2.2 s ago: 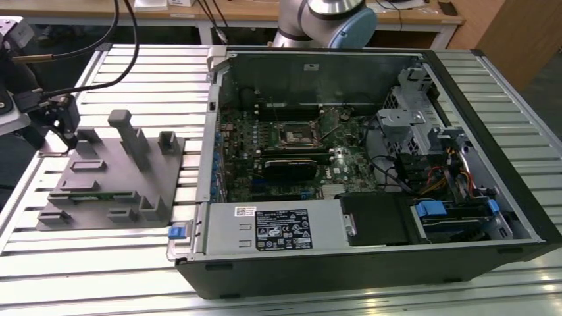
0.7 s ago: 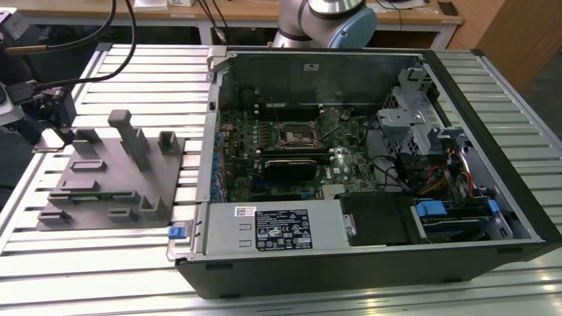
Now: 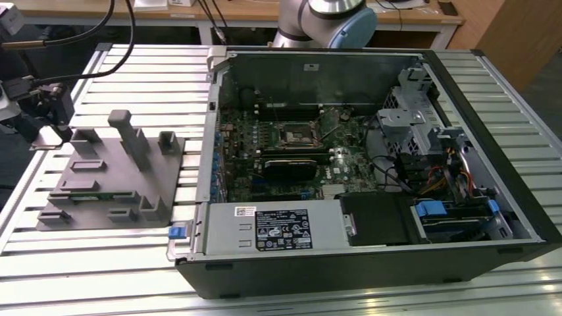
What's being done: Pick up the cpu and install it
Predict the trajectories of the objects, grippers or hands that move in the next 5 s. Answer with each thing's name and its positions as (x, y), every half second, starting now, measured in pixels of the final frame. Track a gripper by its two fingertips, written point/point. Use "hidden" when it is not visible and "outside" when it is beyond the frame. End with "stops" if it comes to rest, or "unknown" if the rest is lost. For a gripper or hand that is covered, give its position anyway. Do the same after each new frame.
silver square CPU: (47, 138) (46, 136) (44, 134) (42, 132) (40, 130) (38, 129) (37, 127) (35, 125) (33, 123) (31, 121) (29, 118)
gripper: (77, 147)/(50, 147) (76, 145)/(48, 146) (75, 144)/(47, 144) (73, 142)/(45, 143) (72, 140)/(43, 141) (70, 138)/(42, 139) (69, 137)/(40, 137) (68, 135)/(39, 136) (66, 133)/(37, 134) (65, 132)/(35, 132) (63, 129)/(33, 130)

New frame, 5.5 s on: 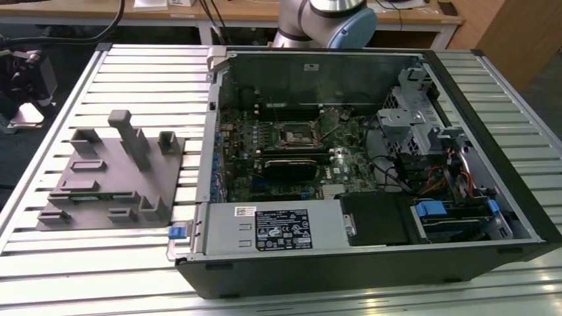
silver square CPU: (26, 116) (24, 112) (21, 108) (18, 105) (16, 102) (14, 98) (11, 95) (8, 90) (5, 86) (3, 82) (4, 79)
gripper: (61, 126)/(31, 127) (59, 123)/(29, 124) (57, 121)/(27, 121) (55, 118)/(24, 119) (53, 115)/(22, 116) (51, 112)/(19, 113) (48, 109)/(16, 109) (45, 105)/(13, 105) (42, 101)/(9, 101) (38, 96)/(5, 96) (34, 90)/(0, 90)

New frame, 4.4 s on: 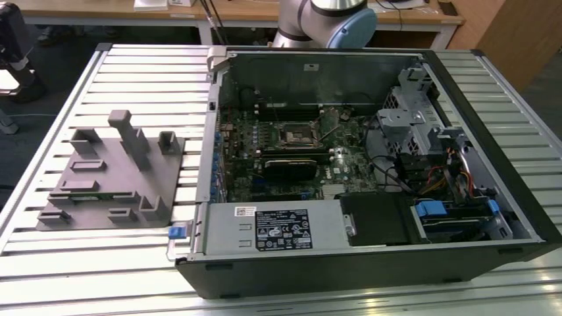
silver square CPU: (3, 83) (4, 80) (5, 77) (6, 74) (8, 72) (11, 72) (15, 72) (18, 72) (20, 72) (23, 72) (26, 72)
gripper: (39, 97)/(6, 98) (35, 91)/(1, 91) (36, 89)/(2, 89) (42, 89)/(8, 89) (46, 88)/(12, 89) (49, 88)/(15, 89) (52, 88)/(18, 89) (54, 88)/(21, 89) (57, 88)/(23, 88) (59, 88)/(26, 88) (62, 88)/(28, 88)

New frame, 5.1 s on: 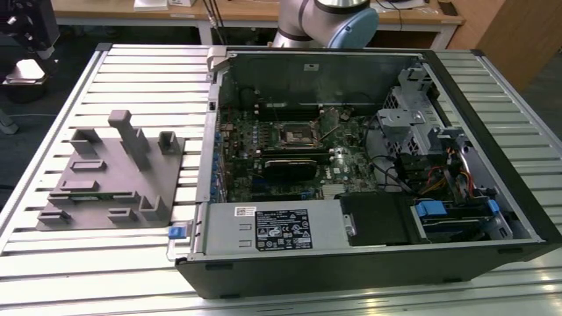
silver square CPU: (26, 72) (29, 72) (32, 72) (34, 72) (36, 72) (38, 72) (40, 71) (42, 71) (44, 71) stops
gripper: (62, 88)/(29, 88) (65, 88)/(32, 88) (68, 88)/(34, 88) (70, 88)/(36, 88) (71, 87)/(38, 88) (73, 87)/(40, 88) (75, 87)/(42, 88) (76, 87)/(43, 87) (78, 87)/(45, 87) stops

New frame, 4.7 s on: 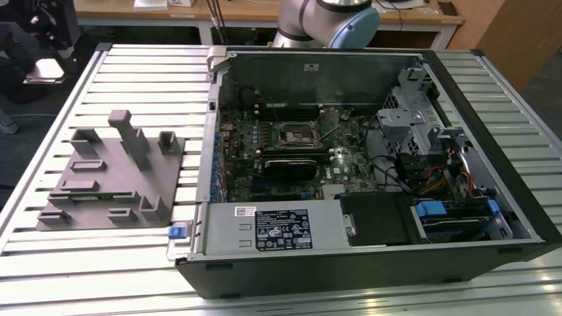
silver square CPU: (47, 71) (48, 71) (50, 71) (54, 70) (58, 70) (62, 70) (66, 70) (69, 70) (73, 70) (77, 70) (80, 69)
gripper: (80, 87)/(47, 87) (81, 86)/(48, 87) (83, 86)/(50, 87) (86, 86)/(53, 87) (90, 86)/(57, 86) (94, 86)/(61, 86) (97, 86)/(65, 86) (101, 85)/(68, 86) (103, 85)/(71, 85) (106, 85)/(74, 85) (110, 85)/(77, 85)

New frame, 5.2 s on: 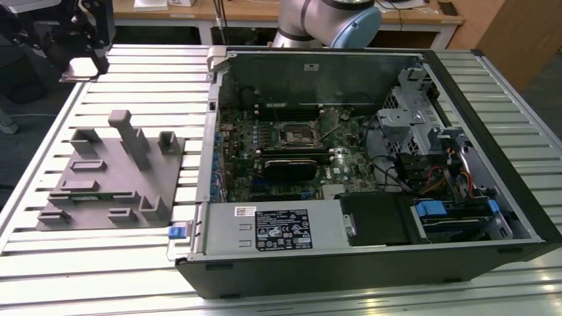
silver square CPU: (82, 69) (85, 69) (90, 69) (95, 69) (100, 69) (106, 69) (112, 68) (117, 68) (121, 68) (126, 68) (131, 68)
gripper: (111, 85)/(78, 85) (115, 85)/(82, 85) (119, 85)/(87, 85) (123, 84)/(91, 85) (128, 84)/(96, 85) (133, 84)/(101, 84) (138, 84)/(106, 84) (144, 84)/(112, 84) (149, 84)/(117, 84) (153, 83)/(121, 84) (156, 83)/(125, 84)

